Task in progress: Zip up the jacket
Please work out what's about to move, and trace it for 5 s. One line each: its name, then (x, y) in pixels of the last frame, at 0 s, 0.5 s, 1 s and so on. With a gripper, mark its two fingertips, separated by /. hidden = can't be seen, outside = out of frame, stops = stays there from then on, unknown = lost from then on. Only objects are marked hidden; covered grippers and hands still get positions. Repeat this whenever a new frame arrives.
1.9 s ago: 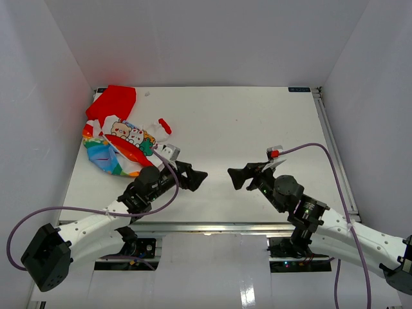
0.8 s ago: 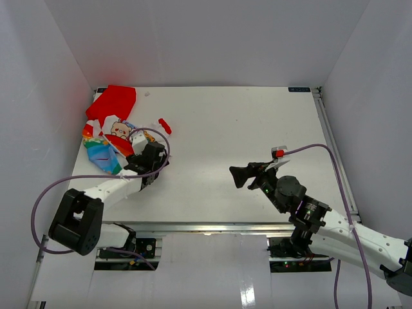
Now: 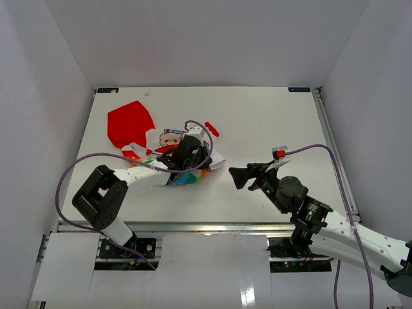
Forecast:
colourful jacket with red hood: (162, 145) (177, 153) (181, 155) (180, 156) (180, 157) (180, 155) stops
robot's left gripper: (210, 159)/(210, 159) (211, 165)/(224, 168) (160, 166)/(176, 161) (157, 180)/(158, 180) (148, 181)/(158, 174) (158, 167)/(170, 161) (158, 167)/(169, 162) (161, 164)/(174, 160) (158, 165)/(171, 162) (163, 165)/(176, 163) (180, 164)/(190, 166)
robot's right gripper: (230, 168)/(246, 164) (229, 169)/(246, 165) (205, 156)/(225, 147) (183, 167)/(198, 155) (191, 159)/(191, 159) (185, 149)/(185, 149) (190, 127)/(200, 125) (208, 161)/(215, 158) (214, 173)/(220, 170) (217, 166)/(217, 166) (211, 158)/(211, 158)

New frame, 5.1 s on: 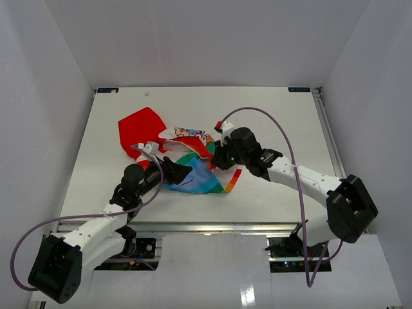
colourful jacket with red hood: (180, 153) (179, 154) (182, 150) (197, 148) (202, 147) (202, 148) stops
robot's left gripper: (182, 165)/(191, 167) (186, 176)/(195, 174) (169, 172)/(179, 165) (174, 156)/(185, 152) (185, 177)/(192, 176) (198, 188)/(203, 187) (201, 185)/(203, 185) (197, 185)/(200, 184) (176, 170)/(182, 167) stops
robot's right gripper: (211, 161)/(211, 161) (219, 182)/(219, 182) (222, 184)/(222, 184) (212, 198)/(212, 198) (205, 195)/(205, 195) (201, 196)/(201, 196) (204, 198)/(205, 196) (213, 196)/(217, 194) (193, 202)/(203, 196) (200, 210)/(211, 203) (202, 213)/(210, 208)

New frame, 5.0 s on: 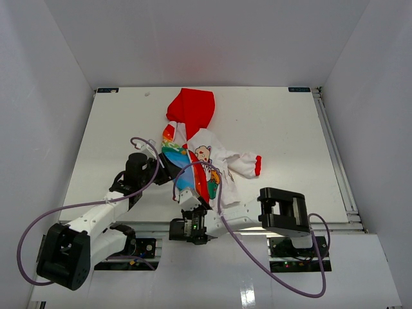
robot's left gripper: (175, 173)/(183, 170) (175, 173)/(183, 170) (177, 174)/(184, 171) (187, 181)/(192, 180) (193, 184)/(197, 184) (198, 190)/(201, 191) (202, 191)/(202, 191) stops
robot's right gripper: (202, 213)/(210, 208) (206, 212)/(210, 210) (212, 209)/(212, 209) (209, 204)/(209, 204) (201, 201)/(201, 201) (201, 198)/(201, 198) (199, 201)/(200, 199) (197, 203)/(199, 200) (197, 201)/(202, 195) (201, 198)/(206, 192) (197, 202)/(202, 196)

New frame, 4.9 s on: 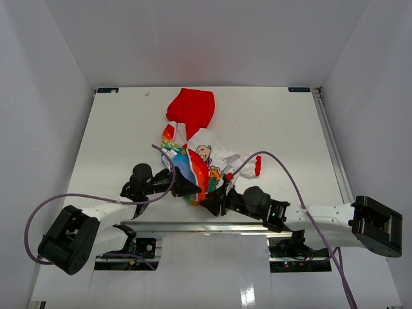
robot's right gripper: (199, 202)/(204, 196) (197, 202)/(201, 196) (195, 200)/(199, 195) (198, 198)/(203, 192) (201, 198)/(207, 192) (198, 202)/(204, 196) (197, 201)/(202, 196) (196, 200)/(201, 195) (196, 202)/(200, 196) (197, 199)/(198, 199) (196, 201)/(197, 200)

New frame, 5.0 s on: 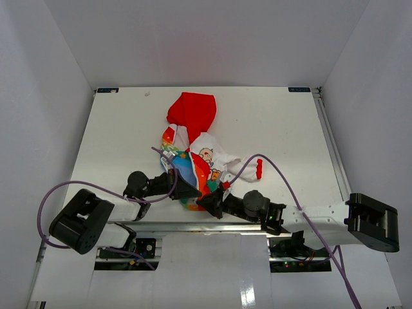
robot's left gripper: (202, 193)/(202, 193) (202, 193)/(202, 194) (201, 193)/(201, 195) (202, 194)/(203, 196) (203, 196)/(203, 198) (192, 173)/(200, 173) (181, 182)/(191, 182) (182, 183)/(182, 183) (174, 179)/(174, 179) (157, 183)/(157, 183) (138, 187)/(150, 177)
robot's right gripper: (196, 201)/(197, 200) (196, 200)/(196, 200) (205, 199)/(205, 199) (206, 198)/(206, 198) (209, 192)/(209, 192) (221, 187)/(221, 187) (224, 187)/(224, 187) stops

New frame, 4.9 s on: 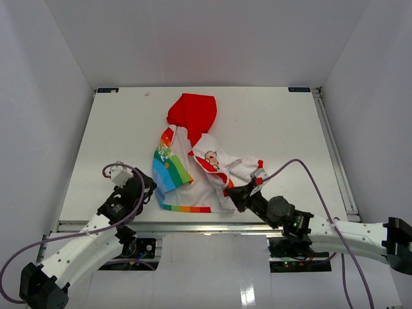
robot's left gripper: (139, 188)/(150, 178) (162, 169)/(177, 166) (168, 176)/(185, 175) (175, 175)/(175, 175) (170, 175)/(183, 176) (182, 174)/(194, 179) (181, 179)/(181, 179) (157, 180)/(158, 180) (144, 179)/(157, 179) (170, 169)/(182, 172) (172, 182)/(183, 186)

